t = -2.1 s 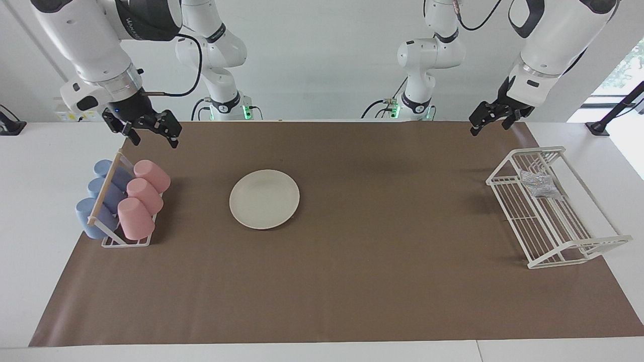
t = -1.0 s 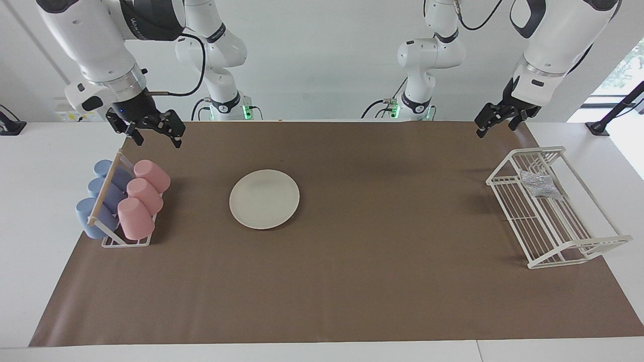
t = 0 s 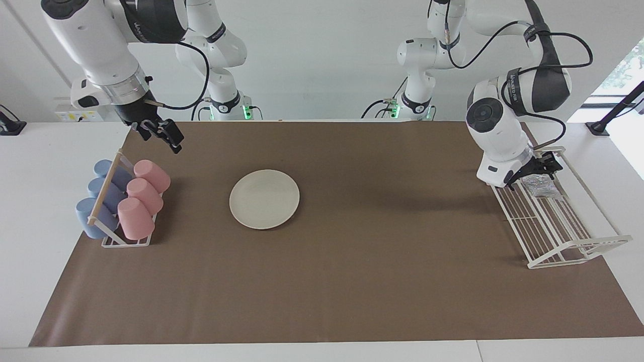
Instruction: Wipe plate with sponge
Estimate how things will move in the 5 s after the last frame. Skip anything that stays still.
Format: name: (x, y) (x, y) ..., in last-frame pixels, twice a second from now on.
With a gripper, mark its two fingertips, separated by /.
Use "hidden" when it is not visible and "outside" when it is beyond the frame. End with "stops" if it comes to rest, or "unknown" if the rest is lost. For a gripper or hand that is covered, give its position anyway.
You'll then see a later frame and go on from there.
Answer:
silvery mesh sponge: (540, 185) (540, 185) (543, 186) (545, 185) (525, 179) (461, 165) (416, 148) (380, 138) (364, 138) (360, 137) (357, 136)
robot's left gripper: (515, 187)/(551, 176) (516, 195)/(552, 185) (525, 194)/(544, 188) (535, 191)/(537, 190) (524, 177)/(525, 176) (463, 168)/(465, 167) (427, 150)/(427, 150) (392, 137)/(392, 137) (377, 137)/(377, 138) (372, 136)/(372, 137) (370, 134)/(370, 135)
robot's right gripper: (149, 139)/(177, 151) (160, 133)/(174, 155) (194, 129)/(205, 152) (198, 128)/(207, 152) (211, 126)/(218, 150) (228, 121)/(235, 146) (256, 122)/(263, 148) (279, 127)/(285, 154) (307, 127)/(312, 154) (321, 121)/(328, 147) (339, 117)/(346, 143)

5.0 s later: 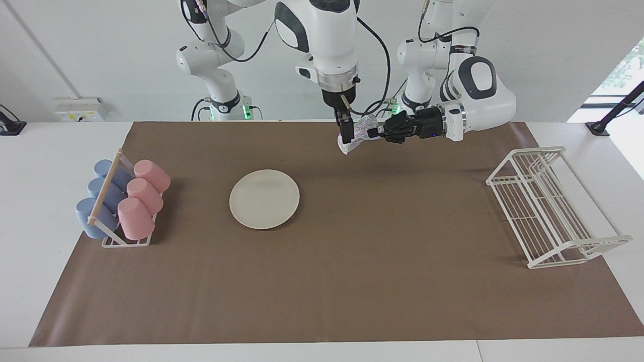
robot's right gripper: (339, 117)/(347, 143) (347, 118)/(354, 143) (349, 120)/(356, 145) (351, 120)/(357, 146) (351, 120)/(357, 145) (351, 120)/(357, 145) (351, 119)/(357, 145) (357, 115)/(362, 141) (353, 115)/(359, 141) (349, 120)/(355, 136) (348, 128)/(350, 131)

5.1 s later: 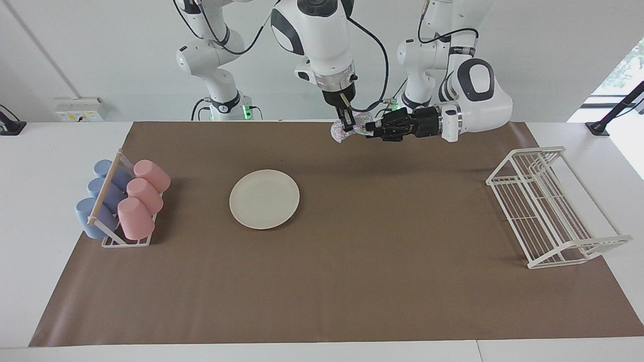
silvery mesh sponge: (350, 127) (317, 146) (275, 174) (270, 190) (268, 199) (261, 201) (267, 197) (278, 194) (267, 198) (256, 201) (267, 198)
robot's left gripper: (367, 127)/(367, 134) (373, 122)/(371, 138) (374, 123)/(373, 138) (381, 133)/(386, 146) (398, 136)/(415, 144) (413, 134)/(435, 139) stops
robot's right gripper: (348, 128)/(349, 131) (310, 150)/(312, 152) (271, 178)/(274, 179) (266, 195)/(268, 197) (265, 201)/(266, 202) (257, 202)/(258, 204) (254, 202)/(255, 204) (279, 195)/(280, 197) (264, 201)/(265, 203) (244, 206)/(245, 208) (263, 201)/(263, 203)

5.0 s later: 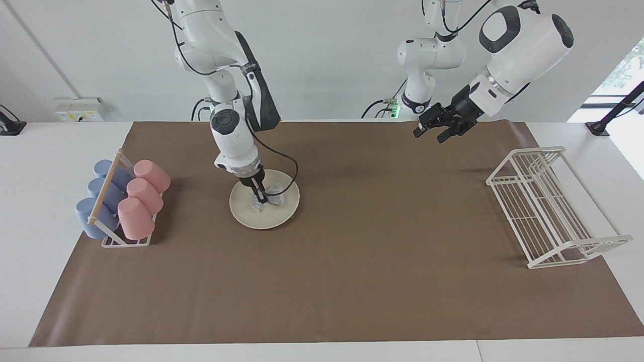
silvery mesh sponge: (268, 198) (288, 189) (292, 178) (314, 154) (334, 138) (333, 137) (333, 137) (333, 138) (333, 138) (333, 140) (344, 146)
robot's left gripper: (417, 134)/(438, 140) (417, 134)/(438, 140) (417, 134)/(438, 139) (411, 130)/(431, 137) (388, 123)/(401, 137) (374, 128)/(381, 146) (352, 123)/(359, 141) (344, 129)/(348, 139) (343, 132)/(344, 133) (343, 133)/(344, 134) (355, 140)/(355, 141)
robot's right gripper: (264, 200)/(265, 202) (283, 193)/(284, 195) (287, 180)/(288, 182) (317, 153)/(317, 156) (330, 139)/(330, 141) (330, 139)/(330, 141) (330, 139)/(330, 141) (330, 139)/(330, 142) (329, 140)/(329, 142) (326, 134)/(327, 150) (287, 127)/(283, 151)

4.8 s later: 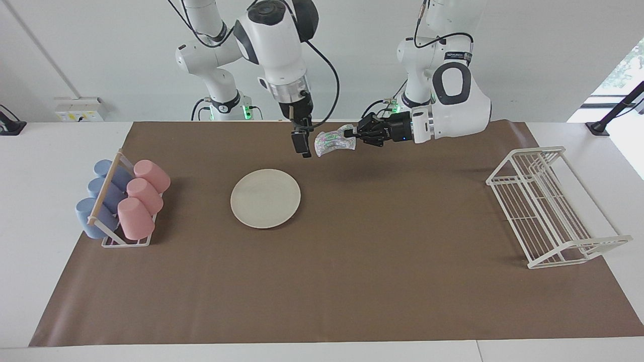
silvery mesh sponge: (335, 141) (361, 150) (389, 154) (417, 159) (445, 160) (477, 163) (508, 166) (521, 177) (533, 188) (546, 199) (547, 201)
robot's left gripper: (347, 135)/(347, 136) (371, 148)/(372, 148) (387, 157)/(389, 157) (415, 154)/(416, 154) (442, 148)/(444, 148) (479, 147)/(480, 146) (498, 164)/(499, 163) (532, 183)/(533, 183) (539, 193)/(540, 192) (535, 196)/(536, 196) (529, 200)/(542, 194)
robot's right gripper: (309, 133)/(306, 157) (252, 126)/(255, 148) (235, 128)/(245, 149) (235, 128)/(245, 149) (230, 128)/(243, 148) (228, 129)/(242, 148) (228, 129)/(242, 148) (223, 130)/(240, 148) (223, 130)/(240, 148) (219, 131)/(238, 148) (182, 139)/(209, 148)

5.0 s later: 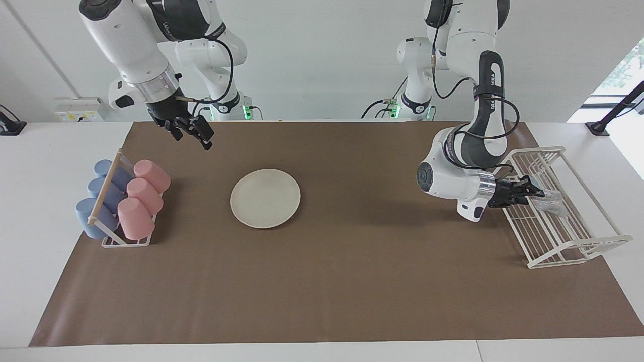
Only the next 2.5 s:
robot's left gripper: (529, 201)/(542, 194) (514, 205)/(542, 190) (499, 194)/(532, 178) (481, 184)/(511, 171) (474, 146)/(505, 139) (466, 145)/(496, 141)
robot's right gripper: (181, 139)/(208, 148) (165, 143)/(198, 146) (163, 130)/(196, 133) (140, 127)/(174, 129) (132, 124)/(168, 126) (124, 134)/(160, 137)

